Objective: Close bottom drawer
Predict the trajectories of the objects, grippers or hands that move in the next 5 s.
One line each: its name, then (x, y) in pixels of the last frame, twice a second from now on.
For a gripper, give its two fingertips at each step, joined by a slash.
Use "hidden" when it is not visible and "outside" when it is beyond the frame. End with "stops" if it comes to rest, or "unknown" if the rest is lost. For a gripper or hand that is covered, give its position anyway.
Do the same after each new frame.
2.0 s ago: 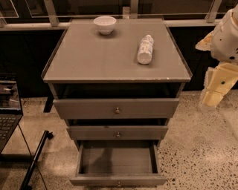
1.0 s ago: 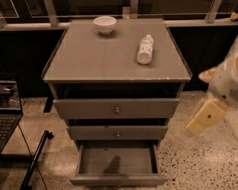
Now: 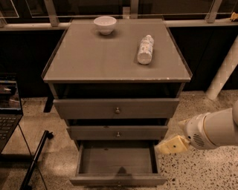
robot gripper with yellow fingers: (157, 150)/(158, 145) (162, 140)/(168, 133) (161, 146)/(164, 142) (157, 157)/(159, 154) (154, 165)/(156, 163) (150, 172)/(152, 170) (150, 174)/(152, 172) (151, 178)/(153, 176) (150, 184)/(152, 182) stops

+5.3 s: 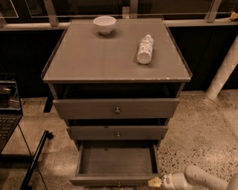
grey wooden drawer with round knob: (118, 163) (118, 163) (118, 160) (118, 155) (118, 151) (118, 145) (118, 143) (118, 143) (118, 142) (118, 141) (118, 140)
robot gripper with yellow fingers: (148, 183)/(150, 181) (149, 183)/(150, 181) (148, 179)/(150, 177) (147, 173)/(149, 171) (147, 167)/(148, 165) (146, 158)/(147, 156) (146, 156)/(148, 154) (146, 159)/(148, 157) (146, 158)/(147, 155) (145, 155)/(146, 153) (144, 152)/(145, 150)

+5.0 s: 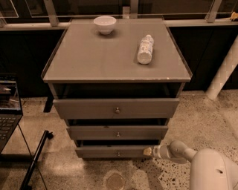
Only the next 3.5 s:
robot gripper with yellow fingers: (144, 152)/(145, 150) (143, 150)/(145, 147) (143, 149)/(145, 147) (144, 152)/(146, 150) (149, 161)/(151, 159) (149, 161)/(150, 159) (146, 160)/(148, 158) (144, 160)/(146, 158)

